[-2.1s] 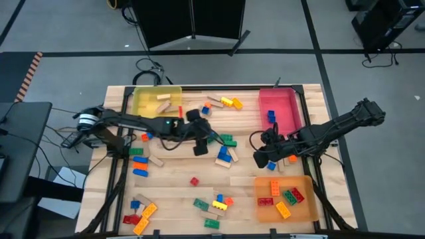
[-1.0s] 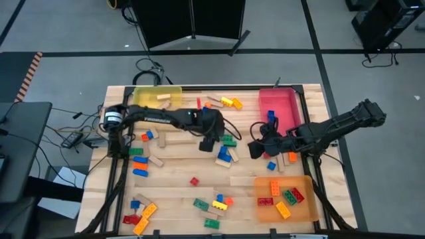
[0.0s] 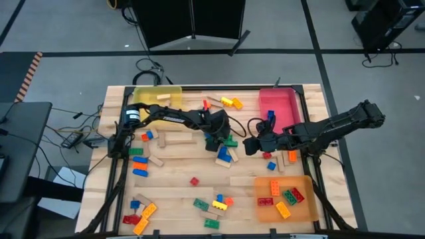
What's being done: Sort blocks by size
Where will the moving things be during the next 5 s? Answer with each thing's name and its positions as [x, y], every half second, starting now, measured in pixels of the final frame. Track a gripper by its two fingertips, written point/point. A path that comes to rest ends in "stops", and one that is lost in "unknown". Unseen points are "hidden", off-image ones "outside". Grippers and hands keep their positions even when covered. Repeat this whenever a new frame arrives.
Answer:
long green brick: [226, 138] [227, 136] [227, 125] [213, 131] [215, 135] [217, 138] [218, 142] hidden [258, 166] hidden hidden
robot's left gripper: [225, 133]/[222, 143] [225, 137]/[225, 142] [223, 120]/[225, 126] [207, 134]/[211, 141] [213, 144]/[217, 151] [213, 143]/[217, 150] [215, 139]/[218, 147] [217, 139]/[221, 150] stops
robot's right gripper: [243, 142]/[246, 142] [248, 148]/[251, 146] [261, 154]/[263, 153] [256, 158]/[256, 158] [232, 152]/[238, 148] [221, 146]/[226, 142] [216, 143]/[220, 140] [216, 143]/[218, 141] [236, 153]/[238, 151] [281, 185]/[284, 182] [296, 206]/[299, 203]

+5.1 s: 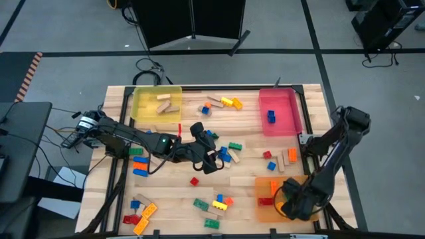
plain wooden block: [156, 161] hidden hidden hidden hidden hidden hidden [156, 161] hidden hidden [200, 139]
robot's left gripper: [219, 138]/[223, 149] [218, 141]/[222, 153] [197, 154]/[202, 164] [195, 166]/[201, 174] [195, 162]/[202, 170] [171, 155]/[177, 164] [166, 157]/[162, 168] [160, 157]/[155, 165] [164, 159]/[162, 163] [183, 151]/[183, 156] [202, 140]/[203, 146]
robot's right gripper: [295, 207]/[299, 204] [289, 210]/[297, 204] [280, 203]/[288, 198] [276, 199]/[283, 195] [276, 199]/[283, 195] [277, 199]/[283, 196] [275, 198]/[281, 194] [273, 195]/[278, 192] [273, 195]/[278, 192] [260, 184]/[265, 181] [230, 162]/[232, 155]

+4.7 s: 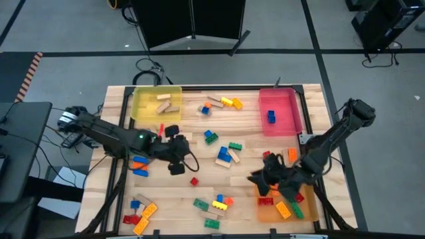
plain wooden block: hidden [200, 139] [185, 98] hidden hidden hidden hidden [153, 105] hidden hidden hidden
robot's left gripper: [189, 146]/[190, 151] [205, 133]/[207, 138] [175, 102]/[179, 105] [152, 95]/[156, 96] [150, 100]/[155, 102] [150, 101]/[157, 105] [148, 94]/[156, 97] [155, 89]/[162, 94] [163, 104]/[169, 109] stops
robot's right gripper: [247, 177]/[251, 173] [225, 156]/[227, 148] [224, 159]/[226, 150] [224, 150]/[227, 143] [222, 139]/[227, 133] [222, 138]/[227, 133] [222, 131]/[227, 126] [221, 104]/[227, 98] [221, 90]/[231, 82] [233, 101]/[242, 95] [235, 109]/[243, 103]

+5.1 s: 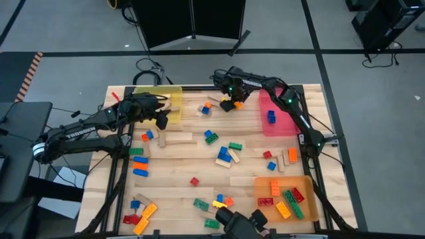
yellow-orange brick: [237, 104] hidden hidden hidden hidden hidden [264, 185] hidden [265, 187] stops
robot's left gripper: [165, 105]/[171, 111] [171, 107]/[175, 113] [175, 117]/[178, 124] [179, 125]/[179, 134] [181, 131]/[180, 140] [181, 132]/[180, 141] [181, 131]/[181, 140] [181, 131]/[181, 140] [181, 131]/[180, 140] [178, 137]/[177, 145] [178, 137]/[177, 145]
robot's right gripper: [235, 110]/[243, 104] [239, 110]/[243, 107] [241, 107]/[246, 104] [261, 157]/[266, 153] [272, 191]/[278, 188] [266, 195]/[272, 193] [265, 198]/[275, 193] [252, 197]/[260, 191] [223, 202]/[228, 193] [228, 209]/[230, 199] [229, 208]/[228, 197]

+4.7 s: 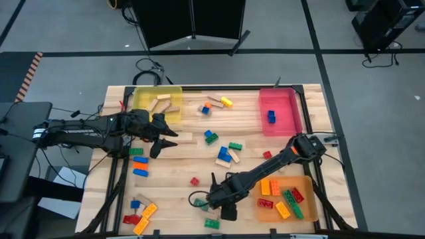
robot's left gripper: [178, 137]/[177, 145] [178, 137]/[177, 145] [178, 137]/[178, 145] [181, 133]/[181, 141] [183, 129]/[182, 137] [183, 116]/[184, 126] [179, 111]/[181, 120] [166, 106]/[170, 115] [160, 99]/[166, 107] [158, 96]/[164, 104] [158, 96]/[164, 104]
robot's right gripper: [228, 206]/[229, 195] [229, 207]/[226, 196] [232, 207]/[228, 196] [232, 204]/[230, 197] [234, 176]/[234, 169] [233, 139]/[237, 133] [238, 115]/[244, 111] [259, 104]/[265, 102] [275, 107]/[283, 107] [274, 113]/[281, 113] [272, 109]/[279, 110]

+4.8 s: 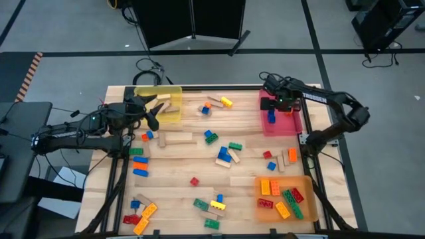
robot's left gripper: [158, 96]/[164, 104] [158, 96]/[164, 104] [161, 98]/[166, 107] [168, 103]/[173, 113] [181, 125]/[183, 136] [198, 153]/[196, 163] [202, 175]/[198, 184] [199, 178]/[194, 186] [197, 178]/[192, 186] [197, 179]/[194, 184] [210, 163]/[208, 170]
robot's right gripper: [273, 111]/[281, 111] [268, 110]/[275, 111] [259, 128]/[263, 124] [249, 133]/[251, 128] [261, 146]/[262, 142] [266, 152]/[266, 148] [271, 158]/[271, 153] [272, 159]/[272, 155] [271, 157]/[271, 153] stops

